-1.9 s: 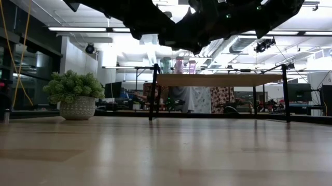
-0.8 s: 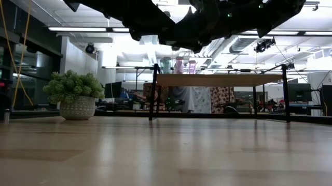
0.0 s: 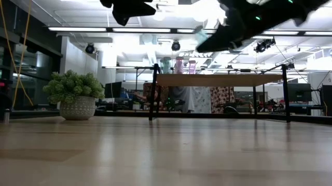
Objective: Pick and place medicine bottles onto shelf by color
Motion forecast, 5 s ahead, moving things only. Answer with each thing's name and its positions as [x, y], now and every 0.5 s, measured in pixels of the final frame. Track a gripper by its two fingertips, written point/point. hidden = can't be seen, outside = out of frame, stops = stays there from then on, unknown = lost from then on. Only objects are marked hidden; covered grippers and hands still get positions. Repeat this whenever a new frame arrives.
green translucent medicine bottle: [203, 39] [201, 53] [200, 64] stops
robot's right gripper: [193, 50]/[194, 50] [207, 52]/[209, 54] [189, 69]/[193, 70] [190, 69]/[194, 70] [190, 70]/[194, 71] [189, 70]/[196, 71] [192, 65]/[199, 66] [191, 63]/[198, 65] [191, 64]/[198, 65] [185, 59]/[191, 61] [184, 60]/[191, 62]

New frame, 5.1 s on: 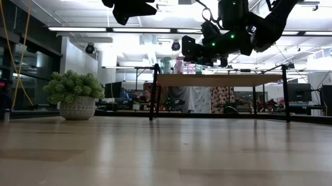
robot's left gripper: [158, 14]/[158, 6] [158, 14]/[158, 6] [158, 14]/[158, 5] [158, 14]/[158, 5] [158, 14]/[158, 5] [158, 13]/[158, 4] [158, 13]/[158, 4] [158, 13]/[158, 4] [148, 19]/[148, 13] [116, 14]/[115, 11] [95, 35]/[95, 35]
robot's right gripper: [184, 59]/[190, 62] [183, 59]/[190, 61] [186, 52]/[192, 54] [190, 32]/[196, 35] [202, 43]/[205, 45] [199, 67]/[199, 67] [198, 69]/[198, 69] [197, 68]/[197, 68] [191, 65]/[191, 65] [189, 62]/[189, 62] [190, 56]/[190, 56]

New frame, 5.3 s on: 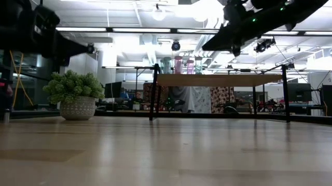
robot's left gripper: [90, 49]/[90, 49] [91, 55]/[91, 55] [91, 54]/[91, 54] [91, 55]/[91, 54] [91, 55]/[91, 55] [88, 41]/[88, 41] [82, 31]/[82, 31] [80, 35]/[80, 35] stops
robot's right gripper: [201, 50]/[201, 50] [222, 35]/[222, 35] [246, 42]/[246, 42] [264, 43]/[264, 43] [266, 41]/[266, 42] [266, 40]/[266, 40] [261, 44]/[261, 44] stops

